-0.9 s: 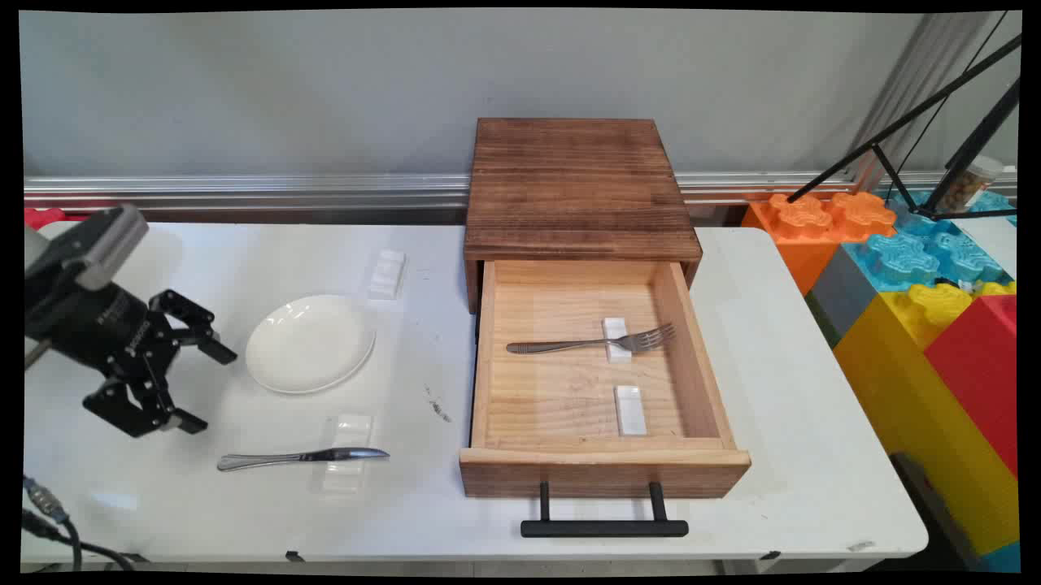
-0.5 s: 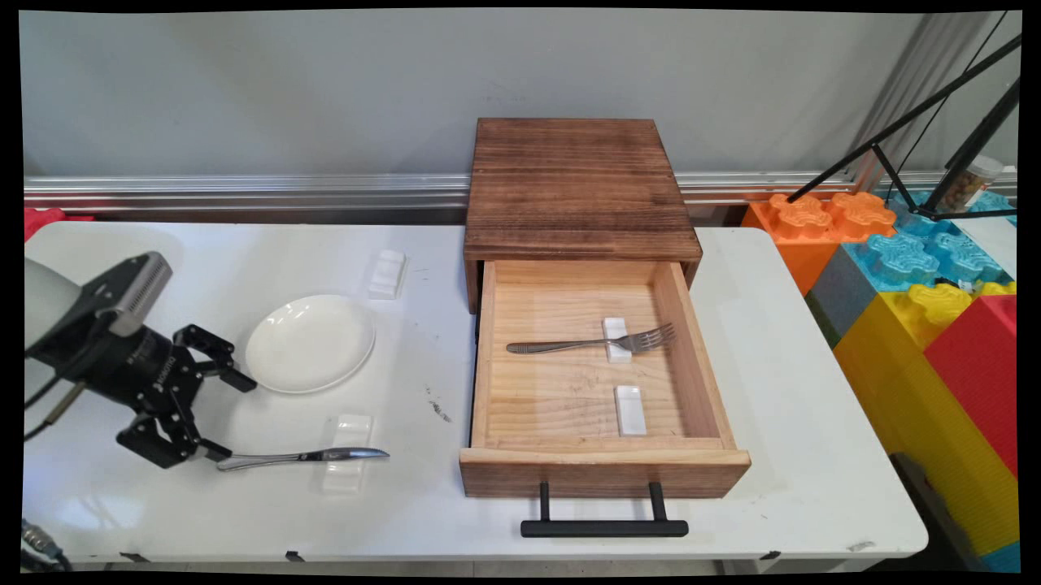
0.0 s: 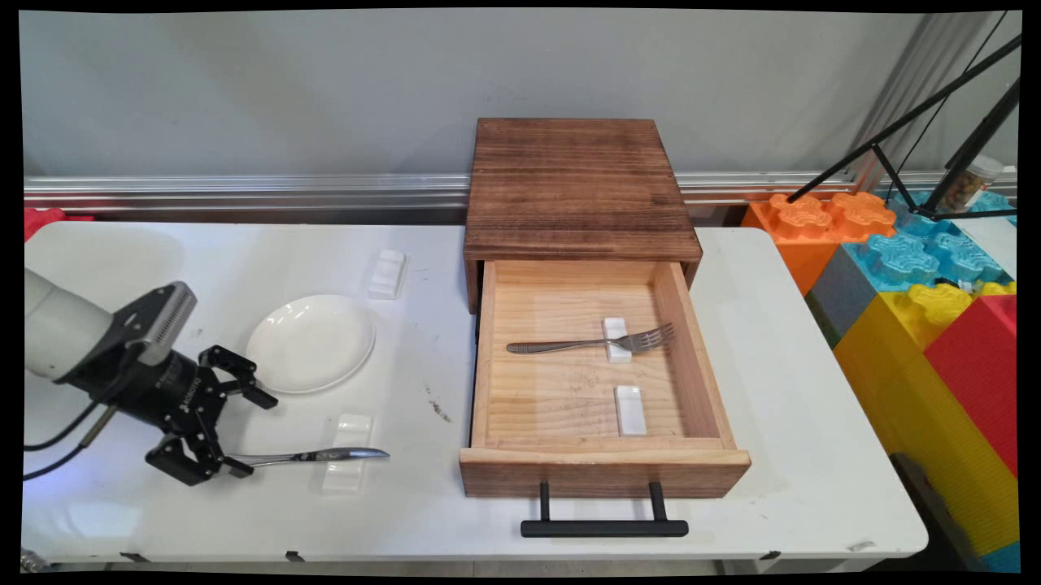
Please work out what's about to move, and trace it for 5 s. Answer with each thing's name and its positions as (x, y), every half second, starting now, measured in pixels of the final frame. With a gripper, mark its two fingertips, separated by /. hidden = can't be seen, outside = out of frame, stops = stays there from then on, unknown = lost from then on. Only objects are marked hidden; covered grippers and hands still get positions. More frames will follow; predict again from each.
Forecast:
silver table knife: (303, 458) (303, 458) (303, 458) (303, 458) (302, 458) (301, 456) (298, 449) (295, 434) (294, 410) (306, 379) (372, 346)
black robot gripper: (273, 403)/(249, 471) (293, 414)/(269, 482) (302, 417)/(277, 485) (306, 422)/(280, 487) (309, 433)/(291, 480) (307, 453)/(302, 464) (303, 446)/(298, 457) (299, 431)/(294, 443) (294, 406)/(289, 420) (304, 376)/(299, 392) (368, 344)/(364, 360)

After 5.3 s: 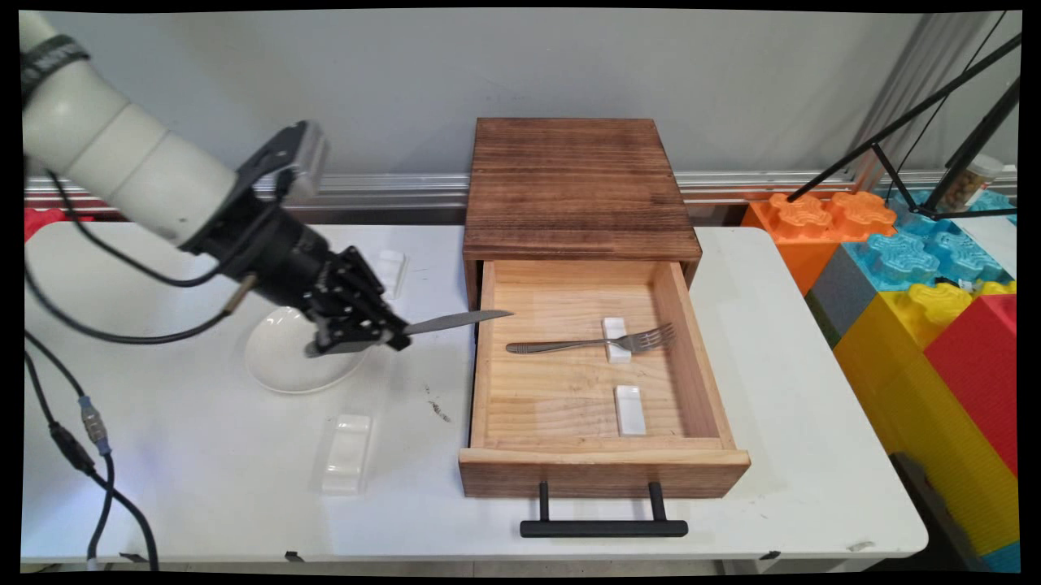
silver table knife: (412, 328) (479, 322) (539, 328) (583, 343) (601, 364) (602, 380) (598, 393) (596, 402) (597, 408) (598, 412) (597, 416)
black robot gripper: (407, 327)/(403, 343) (478, 317)/(476, 334) (536, 324)/(535, 340) (580, 339)/(580, 355) (597, 359)/(598, 375) (598, 375)/(599, 391) (593, 388)/(595, 403) (591, 397)/(593, 411) (592, 403)/(594, 417) (592, 398)/(595, 426) (588, 388)/(595, 436)

